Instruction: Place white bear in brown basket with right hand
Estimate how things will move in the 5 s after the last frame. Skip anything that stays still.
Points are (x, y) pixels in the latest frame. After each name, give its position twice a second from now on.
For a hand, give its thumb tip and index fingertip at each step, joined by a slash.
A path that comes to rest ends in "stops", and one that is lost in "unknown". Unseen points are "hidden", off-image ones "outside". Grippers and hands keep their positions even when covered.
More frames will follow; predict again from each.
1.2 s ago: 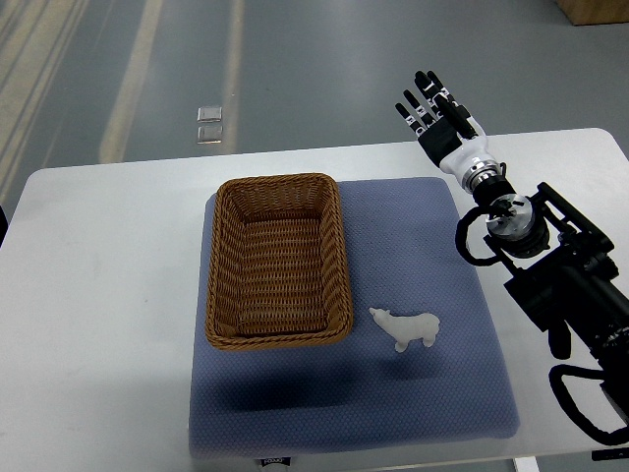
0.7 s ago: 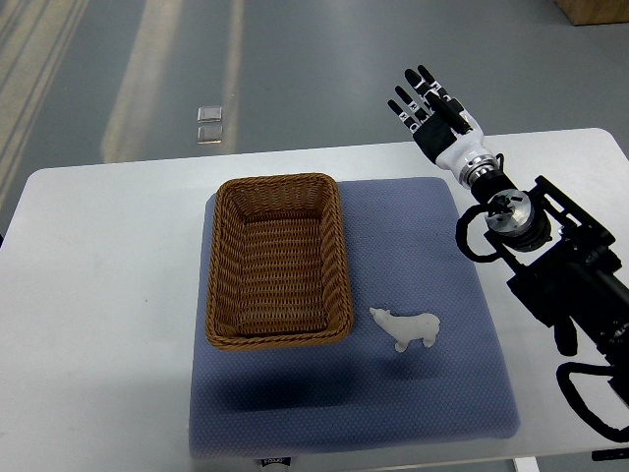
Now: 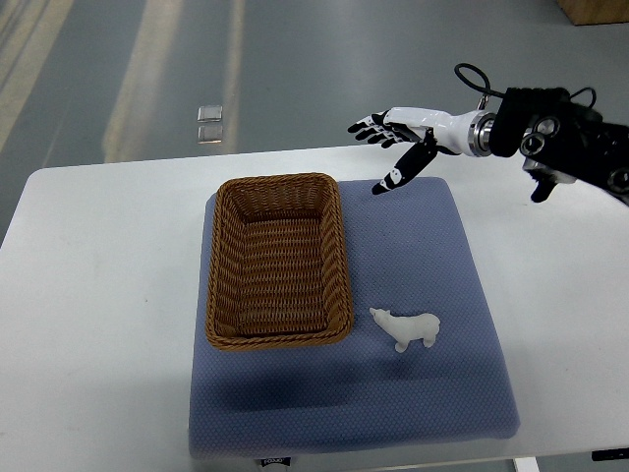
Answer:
white toy bear: (406, 328) (406, 328) (406, 328) (406, 328) (406, 328) (406, 328) (406, 328) (408, 320) (434, 221) (369, 153) (274, 195)
black and white robot hand: (374, 191)/(350, 130) (401, 219)/(364, 161) (428, 247)/(378, 192) (433, 279)/(381, 225) (424, 312)/(377, 258) (416, 346)/(374, 292) (407, 345)/(380, 302) (403, 334)/(385, 299) (431, 237)/(411, 201) (367, 169)/(346, 132) (270, 210)/(252, 178)

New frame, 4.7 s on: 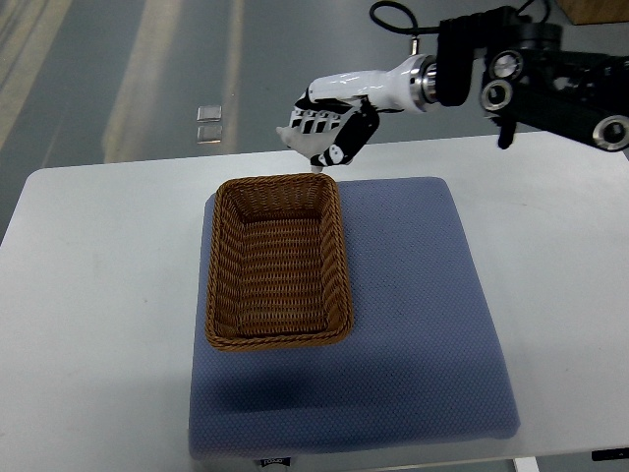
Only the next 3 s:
white toy bear: (316, 147) (266, 216) (287, 237) stops
black and white robot hand: (313, 162)/(293, 126) (260, 231)/(243, 200) (280, 252)/(266, 219) (279, 253)/(257, 207) (272, 190)/(252, 139) (354, 85)/(365, 48) (445, 88)/(436, 59)

